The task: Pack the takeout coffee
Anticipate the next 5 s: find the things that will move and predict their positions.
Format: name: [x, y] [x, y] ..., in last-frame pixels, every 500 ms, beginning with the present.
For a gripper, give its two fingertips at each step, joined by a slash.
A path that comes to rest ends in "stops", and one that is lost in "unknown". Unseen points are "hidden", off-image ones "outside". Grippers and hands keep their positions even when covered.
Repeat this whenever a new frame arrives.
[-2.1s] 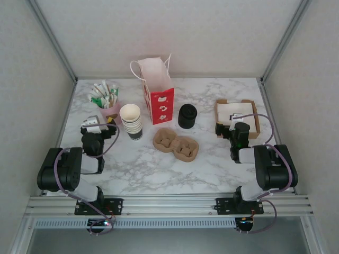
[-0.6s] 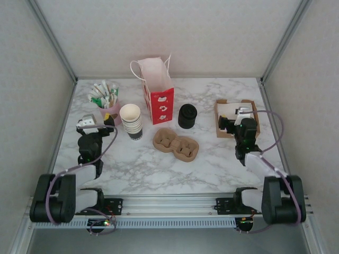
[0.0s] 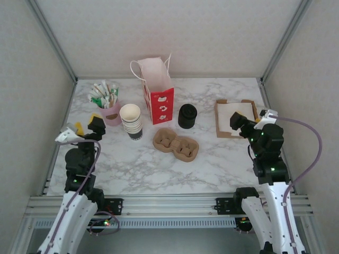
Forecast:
paper cup: [131, 115] [131, 115] [131, 115] [131, 115] [131, 115] [132, 115] [132, 115] [131, 111] [129, 104] [137, 121] [149, 141]
robot's left gripper: [79, 122]/[93, 114] [79, 123]/[91, 112] [90, 119]/[101, 107] [102, 112]/[112, 105] [115, 112]/[123, 109] [119, 114]/[124, 113] [121, 112]/[122, 112] [120, 108]/[121, 108] [117, 101]/[118, 101] [122, 109]/[122, 109] [144, 150]/[145, 150]
robot's right gripper: [237, 113]/[255, 120] [221, 122]/[235, 131] [210, 123]/[223, 132] [205, 129]/[221, 136] [205, 131]/[221, 137] stops

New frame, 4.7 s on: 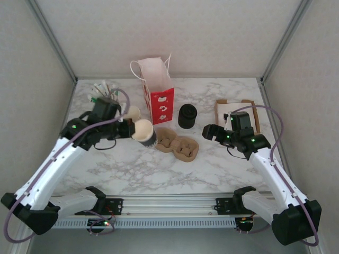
paper cup: [144, 133] [153, 147] [161, 159] stops
robot's left gripper: [133, 128]/[134, 128] [147, 151]/[148, 151] [152, 153]/[152, 153] [145, 146]/[161, 147] [143, 124]/[163, 123] [126, 127]/[143, 125] [130, 125]/[146, 124] [130, 125]/[146, 124] [128, 125]/[144, 124] stops
robot's right gripper: [205, 132]/[220, 138] [204, 133]/[219, 138] [204, 133]/[219, 138] [206, 133]/[222, 139] [204, 124]/[221, 130] [189, 110]/[206, 111] [183, 111]/[198, 108] [182, 111]/[196, 107] stops

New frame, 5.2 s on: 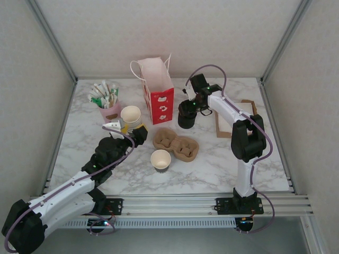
robot's left gripper: [127, 124]/[143, 124] [127, 125]/[142, 124] [126, 125]/[142, 124] [126, 125]/[142, 124] [126, 125]/[142, 124] [126, 125]/[142, 124] [126, 125]/[142, 124] [126, 125]/[142, 124] [127, 125]/[143, 124] [128, 125]/[143, 125] [134, 127]/[148, 127]

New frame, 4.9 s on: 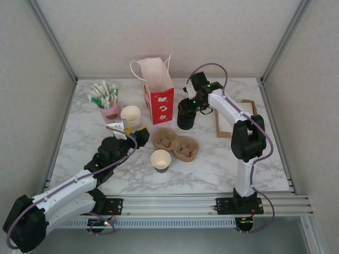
red paper bag: [157, 91] [157, 91] [157, 89] [155, 83] stops
robot's left gripper: [131, 126]/[145, 126] [156, 114]/[164, 114] [164, 109]/[171, 108] [159, 104]/[166, 103] [161, 107]/[169, 105] [169, 112]/[175, 110] [171, 118]/[177, 117] [173, 117]/[179, 116] stops

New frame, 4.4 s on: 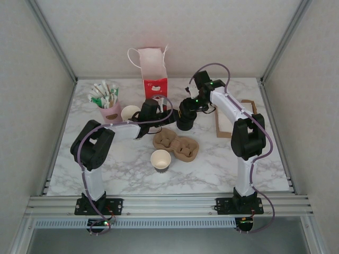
black cup lid: [189, 110] [189, 109] [189, 109] [189, 110] [191, 113] [192, 116] [186, 125] [171, 144] [167, 154] [164, 157] [162, 158]
robot's left gripper: [173, 116]/[179, 114] [174, 116]/[179, 114] [174, 116]/[179, 114] [174, 116]/[179, 115] [173, 117]/[179, 115] [170, 106]/[182, 104] [143, 114]/[157, 114] [128, 130]/[143, 128] [119, 133]/[134, 130] stops
robot's right gripper: [183, 112]/[194, 111] [183, 112]/[194, 111] [183, 112]/[194, 111] [183, 112]/[193, 111] [185, 113]/[197, 112] [191, 109]/[203, 107] [180, 124]/[193, 120] [164, 145]/[175, 137] [160, 155]/[171, 146] [157, 160]/[167, 151] [155, 161]/[165, 151]

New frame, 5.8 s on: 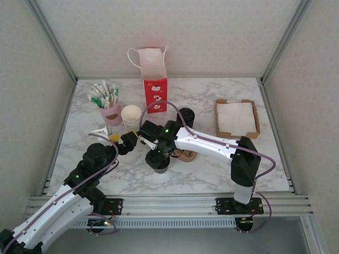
robot's left gripper: [118, 134]/[133, 130] [118, 134]/[133, 130] [118, 134]/[133, 130] [118, 134]/[132, 130] [117, 134]/[132, 130] [119, 135]/[133, 131] [134, 138]/[140, 137] [150, 154]/[154, 154] [151, 156]/[155, 156] stops
robot's right gripper: [154, 163]/[164, 153] [154, 163]/[163, 153] [154, 164]/[164, 153] [153, 164]/[164, 153] [152, 164]/[164, 152] [151, 164]/[165, 150] [164, 156]/[171, 151] [170, 154]/[170, 154] stops

